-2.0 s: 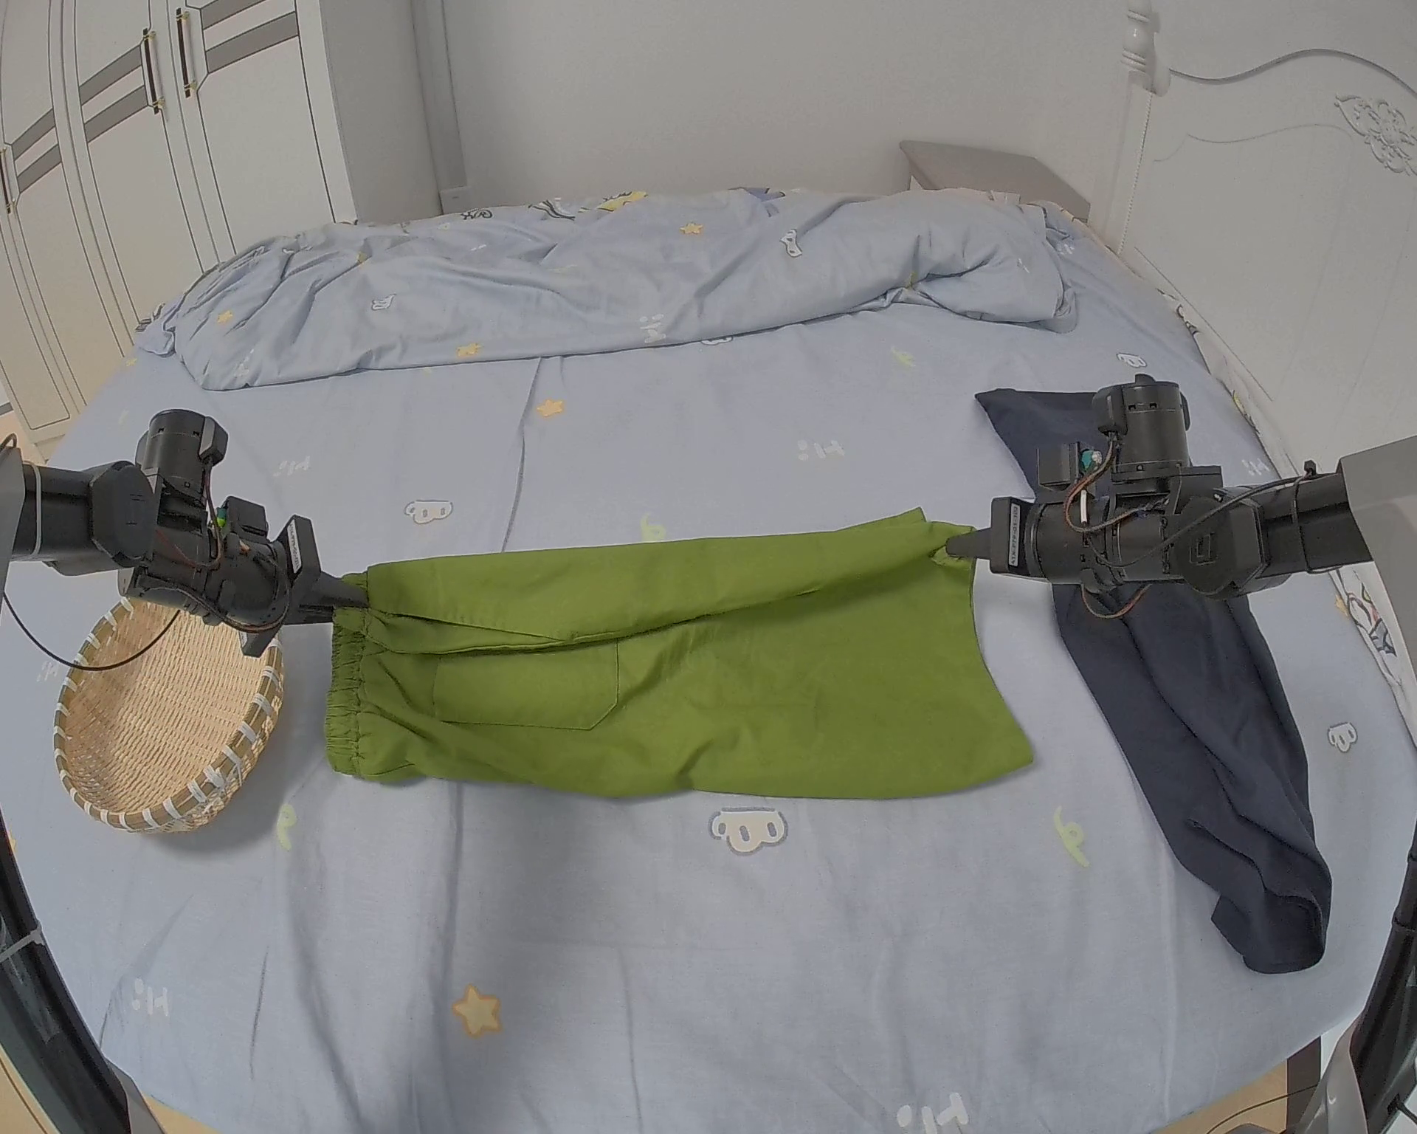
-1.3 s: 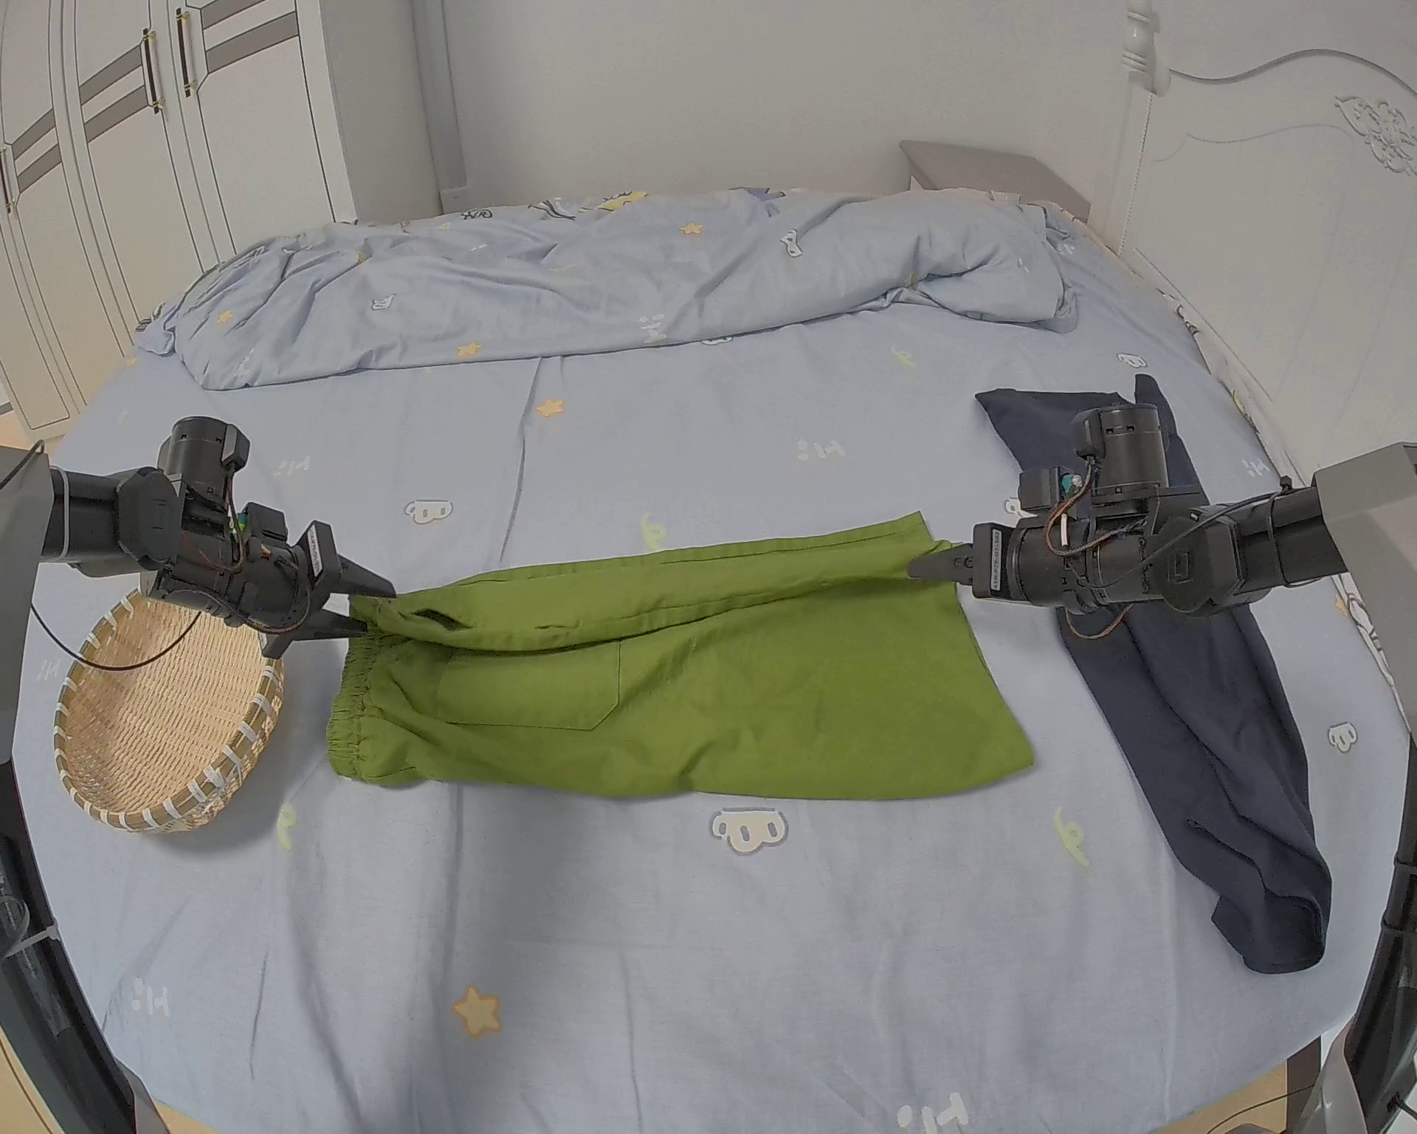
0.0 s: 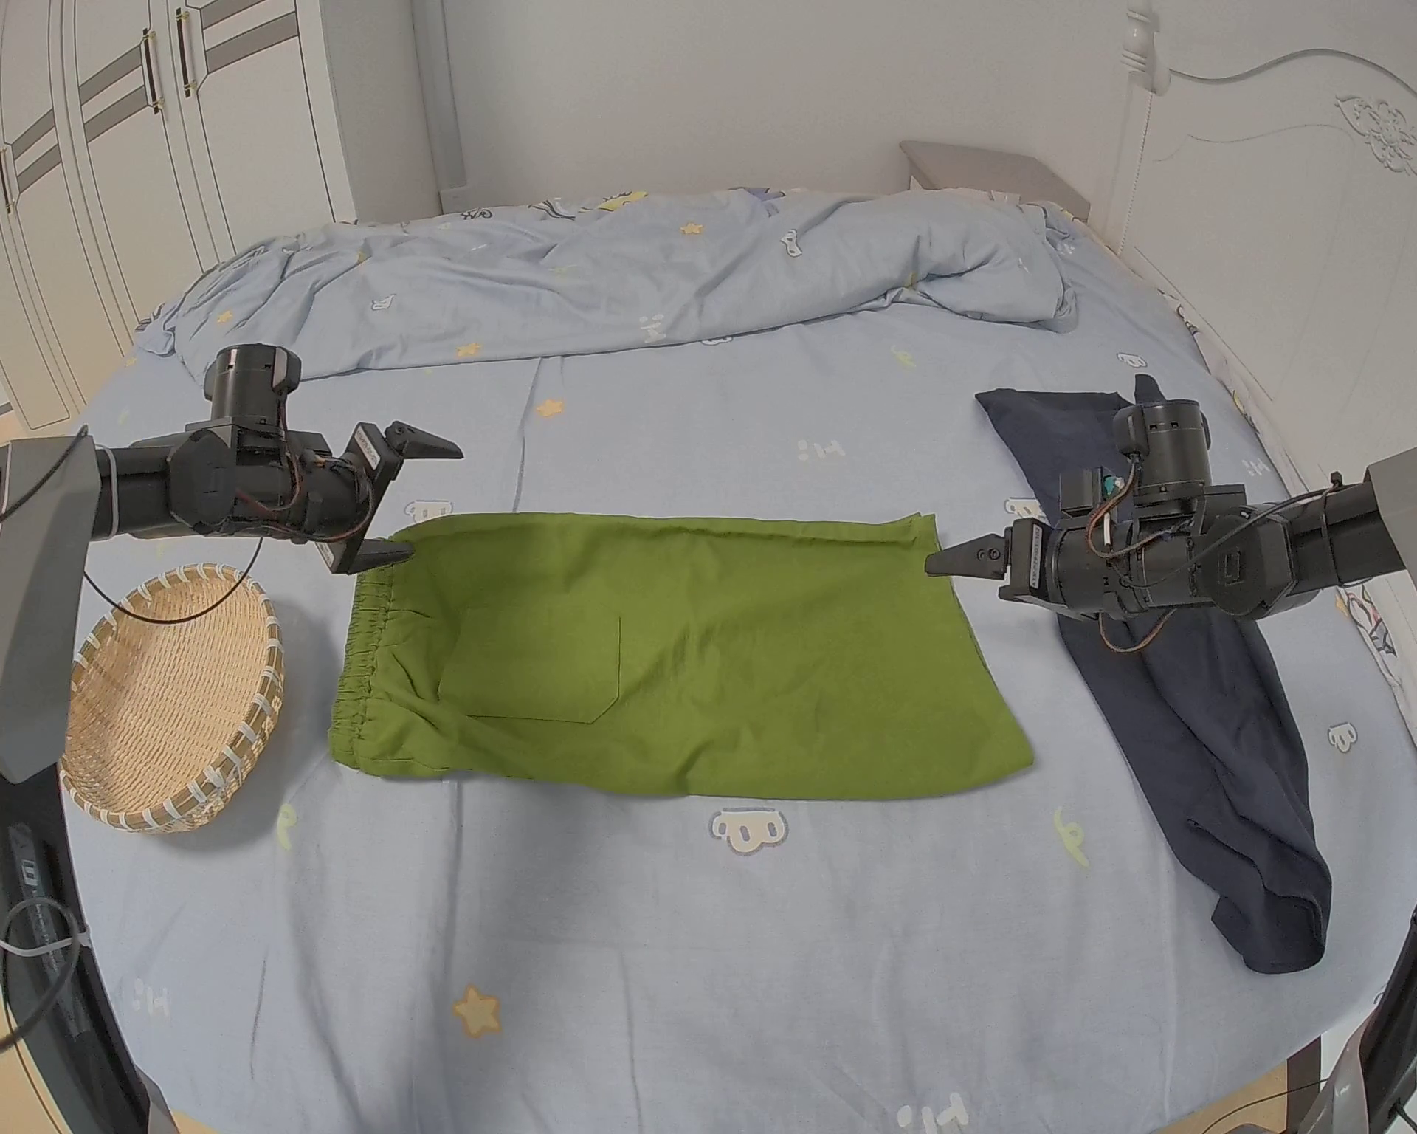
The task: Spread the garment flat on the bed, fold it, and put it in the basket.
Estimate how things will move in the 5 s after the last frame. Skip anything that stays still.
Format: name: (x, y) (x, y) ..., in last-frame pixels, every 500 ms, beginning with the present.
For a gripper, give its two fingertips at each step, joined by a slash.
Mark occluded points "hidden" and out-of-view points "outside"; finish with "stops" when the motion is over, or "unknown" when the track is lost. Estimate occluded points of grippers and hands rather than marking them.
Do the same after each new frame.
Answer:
green shorts: (671, 653) (671, 653) (671, 653) (671, 653) (672, 653) (670, 654) (666, 656) (664, 656) (664, 656) (668, 687) (683, 814)
robot's left gripper: (410, 538)/(457, 451) (346, 642)/(403, 578) (345, 673)/(405, 619) (366, 687)/(425, 635) (400, 673)/(425, 650) (401, 658)/(410, 650) (399, 651)/(408, 643) (397, 650)/(406, 642) (397, 649)/(406, 641) (387, 676)/(396, 667) (365, 820)/(375, 814)
robot's right gripper: (931, 566)/(1002, 591) (992, 574)/(1053, 614) (1008, 568)/(1067, 609) (1007, 567)/(1067, 608) (1005, 580)/(1065, 620) (971, 668)/(1035, 696) (927, 718)/(992, 740) (923, 724)/(980, 741) (962, 717)/(968, 719) (982, 713)/(988, 715) (1032, 820)/(1038, 821)

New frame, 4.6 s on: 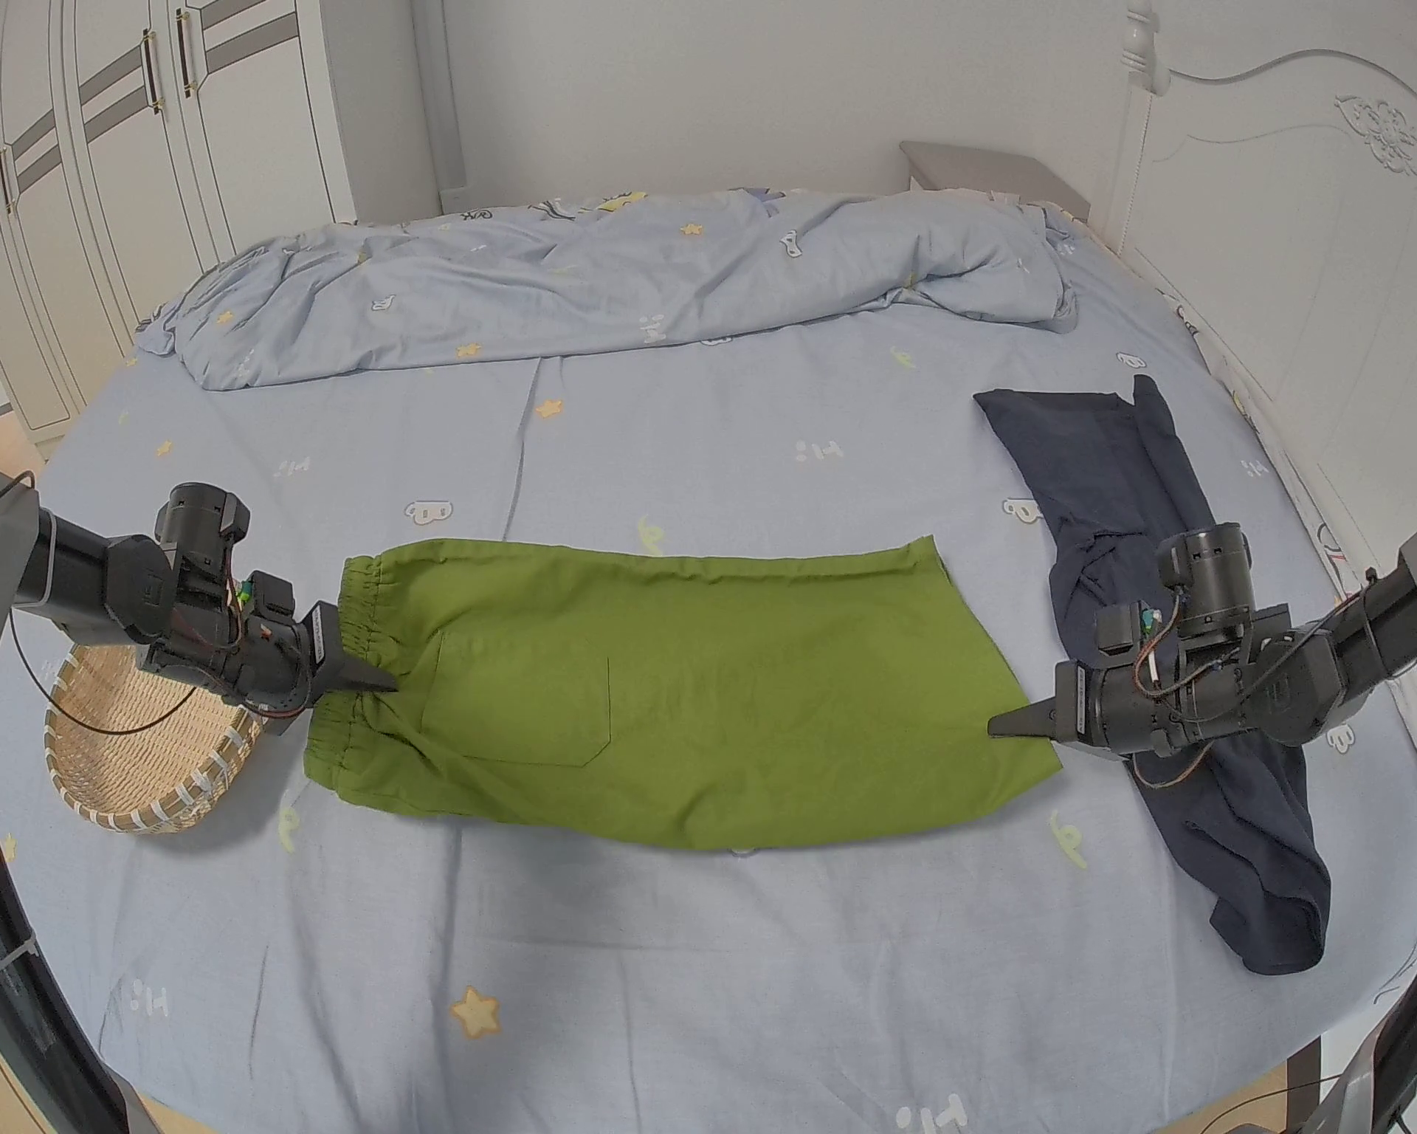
green shorts: (669, 695) (686, 844) (679, 889) (672, 934) (636, 941) (582, 923) (601, 901) (655, 924) (712, 957) (724, 963) (724, 963)
robot's left gripper: (383, 690)/(393, 682) (361, 859)/(371, 853) (341, 930)/(352, 926) (339, 932)/(349, 928) (257, 877)/(267, 875) (226, 824)/(235, 819) (356, 797)/(372, 790) (596, 830)/(622, 821) (680, 863)/(840, 794) (614, 873)/(763, 803) (467, 895)/(559, 858)
robot's right gripper: (991, 727)/(997, 729) (1038, 862)/(1044, 863) (1063, 1013)/(1069, 1012) (1028, 1016)/(1091, 1003) (1044, 822)/(1104, 834) (1054, 788)/(1113, 807) (1060, 781)/(1119, 802) (1062, 782)/(1121, 804) (1059, 792)/(1119, 813) (1056, 794)/(1116, 814) (1061, 785)/(1118, 803)

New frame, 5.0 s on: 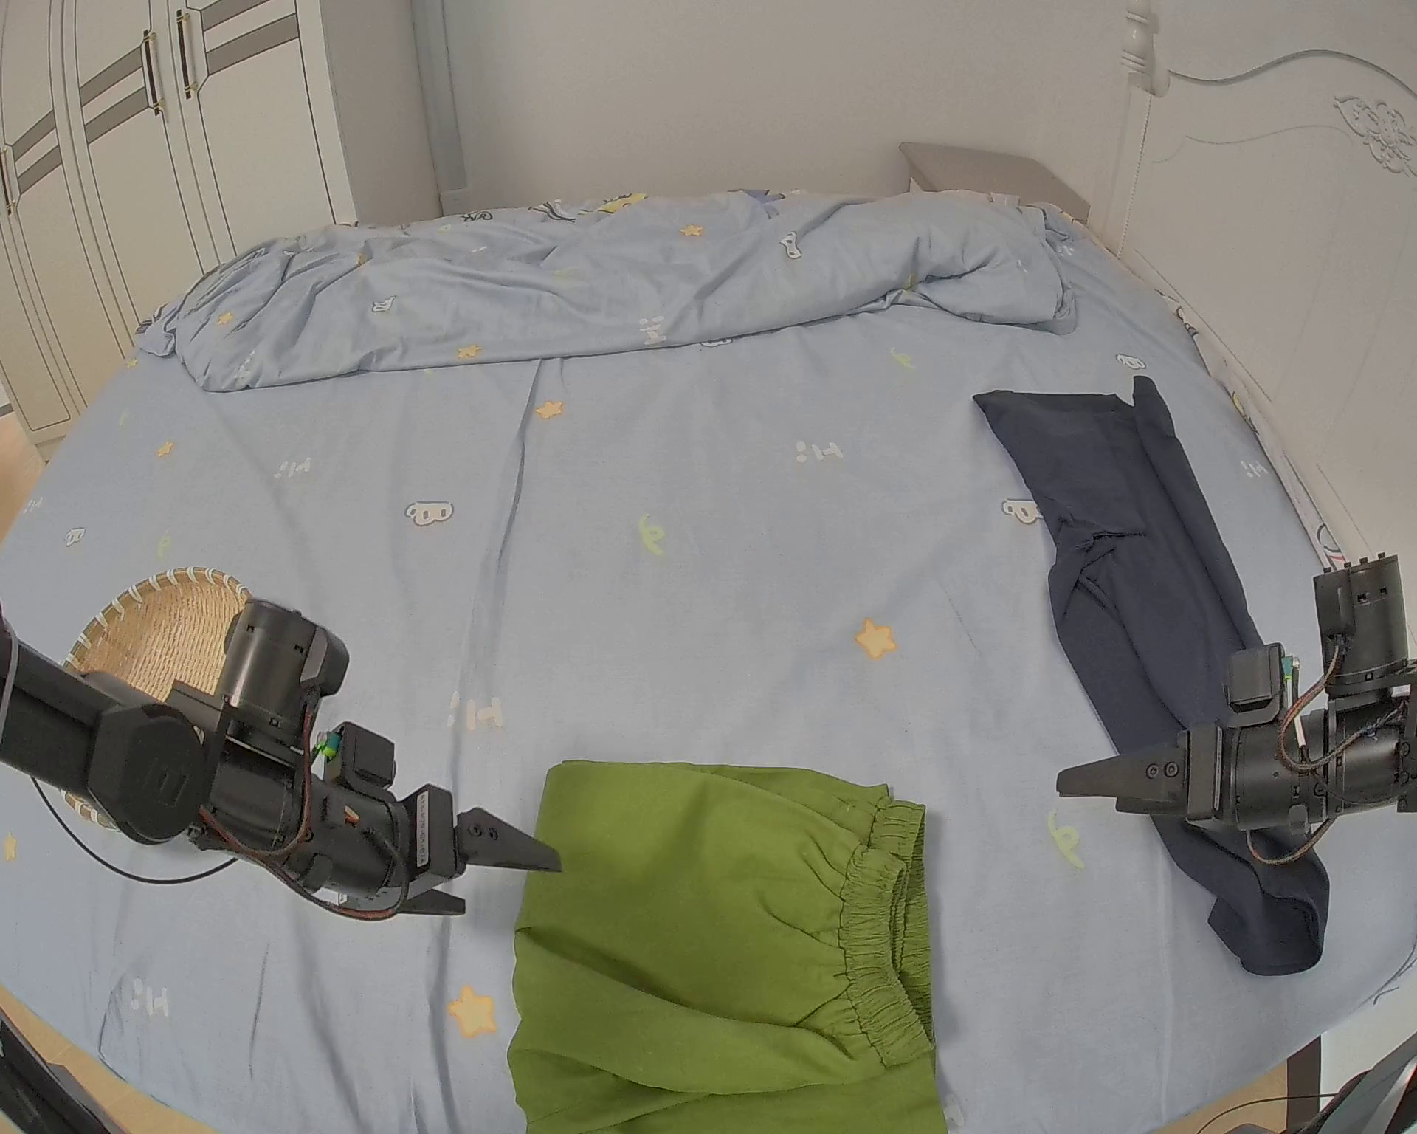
green shorts: (724, 963) (724, 963) (737, 962) (693, 947) (586, 893) (549, 882) (567, 905) (571, 923) (531, 850) (412, 678) (352, 637)
woven wicker basket: (157, 702) (157, 702) (157, 702) (157, 702) (156, 703) (180, 711) (245, 722) (323, 730) (354, 734) stops
robot's left gripper: (467, 895)/(559, 858) (540, 941)/(622, 916) (623, 943)/(708, 914) (632, 926)/(641, 923) (508, 839)/(518, 834) (498, 840)/(508, 836) (521, 880)/(533, 879) (536, 907)/(548, 907) (506, 874)/(518, 882) (356, 654)/(366, 662) (289, 553)/(297, 554)
robot's right gripper: (1061, 785)/(1118, 803) (1064, 788)/(1120, 803) (1065, 789)/(1121, 805) (1063, 783)/(1120, 799) (1049, 731)/(1111, 751) (1039, 740)/(1103, 758) (1040, 740)/(1104, 758) (1040, 740)/(1104, 758) (1044, 734)/(1107, 751) stops

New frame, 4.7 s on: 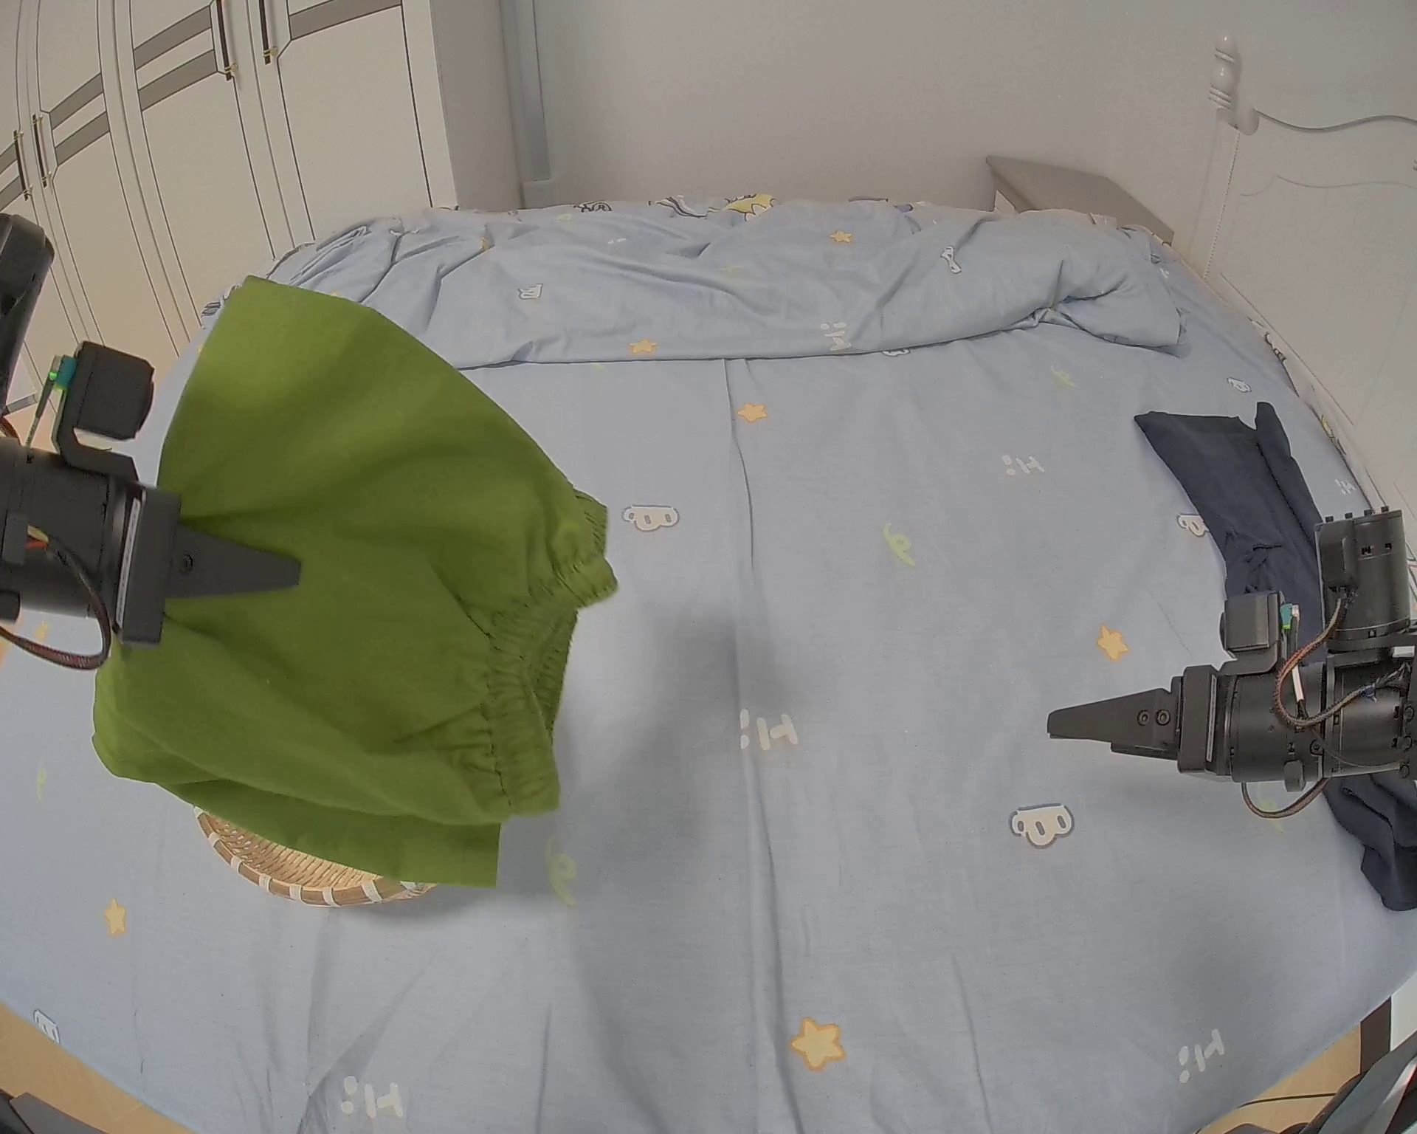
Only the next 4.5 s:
green shorts: (350, 598) (354, 663) (343, 693) stops
robot's left gripper: (283, 555)/(292, 558) (309, 611)/(317, 610) (283, 701)/(324, 684) (230, 643)/(303, 612) (148, 664)/(232, 646) (62, 861)/(143, 923) (149, 1066)/outside (64, 964)/(164, 1036) (56, 944)/(155, 997) (56, 945)/(156, 998)
robot's right gripper: (1052, 726)/(1113, 743) (1049, 730)/(1111, 745) (1051, 729)/(1112, 743) (1054, 725)/(1114, 739) (1110, 741)/(1165, 737) (1285, 886)/(1315, 830) (1318, 1062)/(1366, 980) (1308, 963)/(1378, 893) (1289, 976)/(1370, 906) (1289, 975)/(1373, 903)

